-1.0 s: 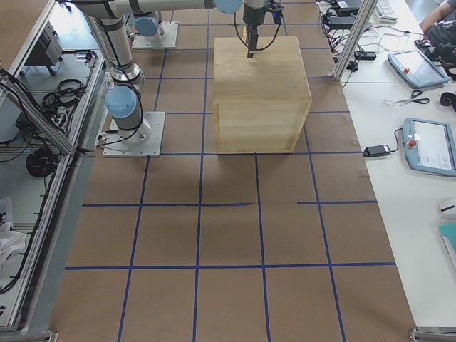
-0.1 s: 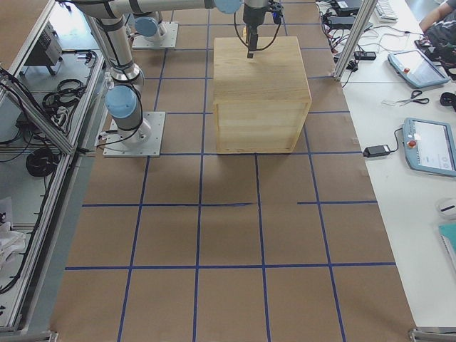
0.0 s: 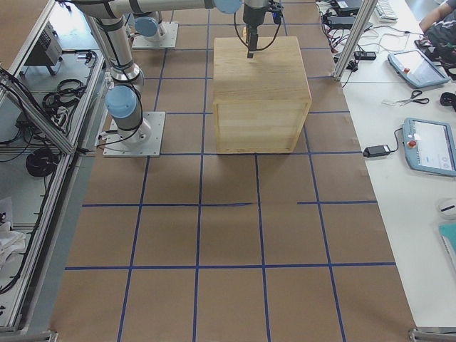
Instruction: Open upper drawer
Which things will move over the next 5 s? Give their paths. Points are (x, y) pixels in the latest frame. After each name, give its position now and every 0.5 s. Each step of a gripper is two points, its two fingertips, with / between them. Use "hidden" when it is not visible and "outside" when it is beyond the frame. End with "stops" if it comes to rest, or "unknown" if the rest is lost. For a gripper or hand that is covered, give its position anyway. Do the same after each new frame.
right gripper: (253, 26)/(253, 22) (254, 31)/(254, 27) (255, 36)/(255, 32) (256, 41)/(256, 37) (258, 47)/(258, 43) (258, 48)/(258, 44) (257, 49)/(257, 45) (256, 49)/(256, 45) (254, 48)/(254, 45) (254, 46)/(254, 42) (254, 43)/(254, 40)

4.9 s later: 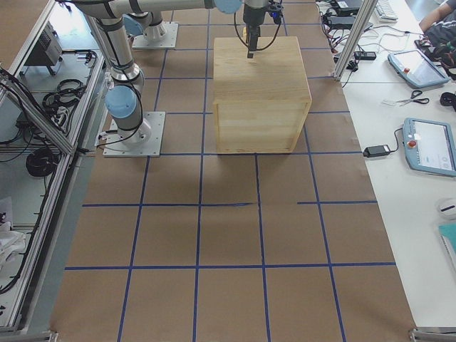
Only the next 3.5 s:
right gripper: (254, 44)/(254, 41) (253, 40)/(253, 36) (253, 35)/(253, 32) (253, 33)/(253, 29) (253, 30)/(253, 27) (253, 29)/(253, 25) stops

